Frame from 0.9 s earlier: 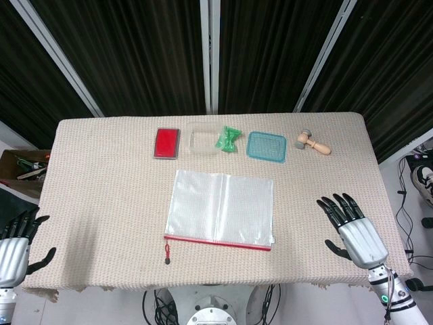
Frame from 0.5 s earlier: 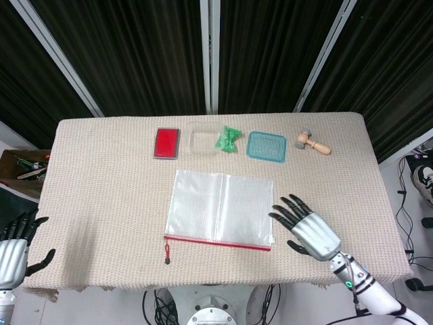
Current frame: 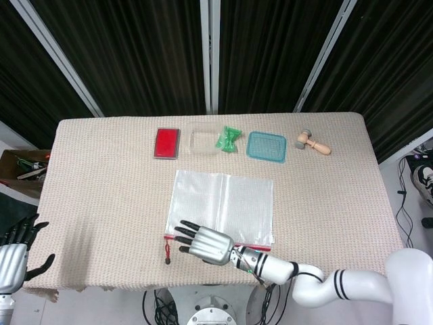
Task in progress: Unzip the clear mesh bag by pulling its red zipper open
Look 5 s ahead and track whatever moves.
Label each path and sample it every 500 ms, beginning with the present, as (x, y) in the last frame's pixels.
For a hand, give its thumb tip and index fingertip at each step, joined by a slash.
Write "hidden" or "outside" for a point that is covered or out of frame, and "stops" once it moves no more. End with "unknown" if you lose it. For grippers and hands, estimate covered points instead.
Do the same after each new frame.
left robot hand: (54, 255)/(48, 223) (53, 254)/(48, 223) (52, 254)/(47, 223) (52, 254)/(47, 222) (69, 247)/(65, 215) (112, 235)/(115, 205) (153, 233)/(159, 207) (171, 237)/(174, 213) (181, 235)/(182, 217) (183, 235)/(182, 221) (179, 234)/(180, 224)
right robot hand: (179, 248)/(175, 238) (160, 246)/(155, 236) (152, 245)/(146, 235) (152, 245)/(146, 235) (158, 248)/(151, 240) (169, 245)/(161, 237) (175, 240)/(168, 231) (179, 233)/(171, 227) (180, 229)/(171, 223) (180, 230)/(172, 222) (183, 233)/(178, 227)

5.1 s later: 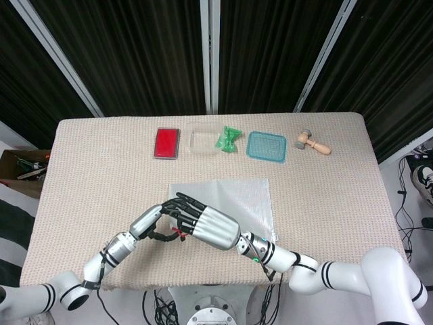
clear mesh bag with red zipper: (222, 211) (217, 212) (221, 218) (221, 219) (221, 222) (219, 221) (212, 212) (207, 201) (209, 195) (212, 197) (212, 200)
left robot hand: (179, 234)/(179, 225) (177, 231)/(177, 225) (176, 229)/(176, 221) (174, 226)/(174, 220) (175, 222)/(173, 216) (171, 215)/(169, 209) (163, 203)/(160, 198) (156, 196)/(152, 191) (155, 197)/(155, 190) (140, 203)/(143, 183) (112, 206)/(114, 173)
right robot hand: (184, 234)/(179, 227) (191, 234)/(188, 230) (187, 234)/(184, 232) (190, 234)/(187, 232) (196, 233)/(193, 230) (202, 235)/(200, 233) (223, 238)/(220, 235) (255, 237)/(251, 232) (275, 235)/(271, 230) (293, 230)/(286, 212) (315, 225)/(304, 189)

